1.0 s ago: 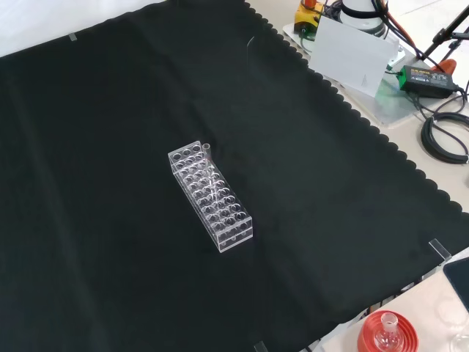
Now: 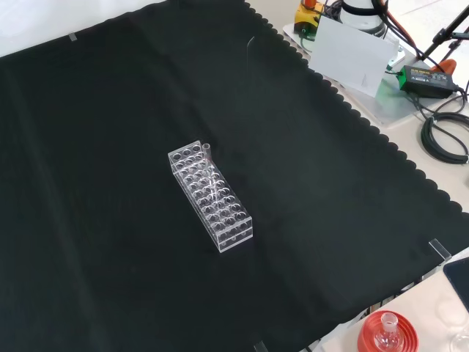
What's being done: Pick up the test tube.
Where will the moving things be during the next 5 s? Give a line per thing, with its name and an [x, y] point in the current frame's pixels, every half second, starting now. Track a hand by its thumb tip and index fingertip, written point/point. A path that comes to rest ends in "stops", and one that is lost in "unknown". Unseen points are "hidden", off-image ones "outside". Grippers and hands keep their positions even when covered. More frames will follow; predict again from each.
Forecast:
white robot hand: outside outside outside outside outside outside [208, 24]/[166, 26] [210, 53]/[169, 59] [208, 77]/[168, 86] [205, 111]/[168, 123] [211, 126]/[176, 139]

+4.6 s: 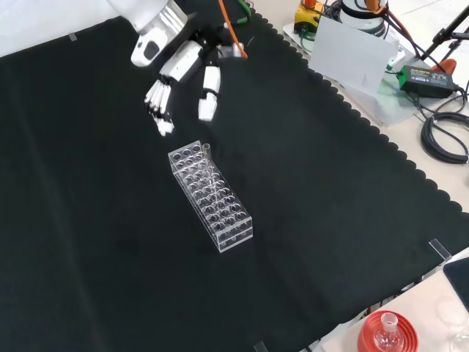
white robot hand: [204, 119]/[168, 131] [213, 128]/[178, 141] [222, 137]/[188, 151] [226, 139]/[196, 152] [226, 147]/[199, 160] [226, 149]/[202, 161] [223, 150]/[203, 160] [220, 152]/[203, 159] [216, 153]/[204, 158] [216, 152]/[203, 157] [215, 149]/[202, 154]

